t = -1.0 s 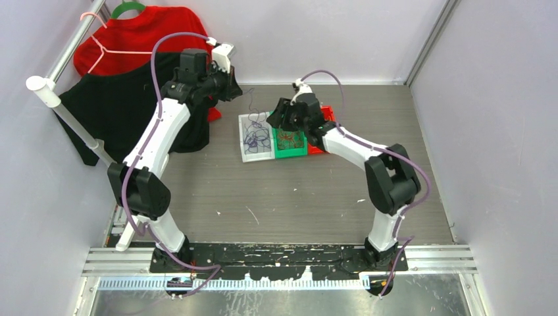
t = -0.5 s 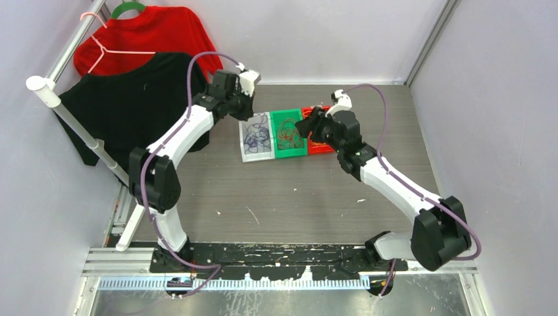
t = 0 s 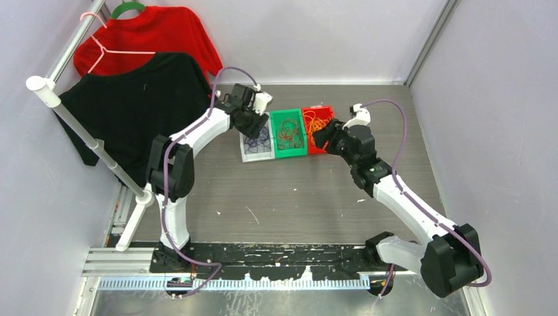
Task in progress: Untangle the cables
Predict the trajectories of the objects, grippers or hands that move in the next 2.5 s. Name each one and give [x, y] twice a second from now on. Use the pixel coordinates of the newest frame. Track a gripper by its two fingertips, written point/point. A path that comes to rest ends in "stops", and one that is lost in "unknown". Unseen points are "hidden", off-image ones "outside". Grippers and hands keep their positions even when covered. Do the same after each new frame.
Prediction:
robot's left gripper: [247, 128]/[257, 136] [227, 111]/[246, 128] [196, 145]/[217, 157] [198, 164]/[218, 171] [195, 160]/[217, 165] [194, 153]/[216, 157]
robot's right gripper: [314, 133]/[328, 136] [330, 130]/[349, 135] [369, 151]/[392, 165] [371, 155]/[393, 167] [363, 150]/[385, 159] [362, 152]/[385, 160]

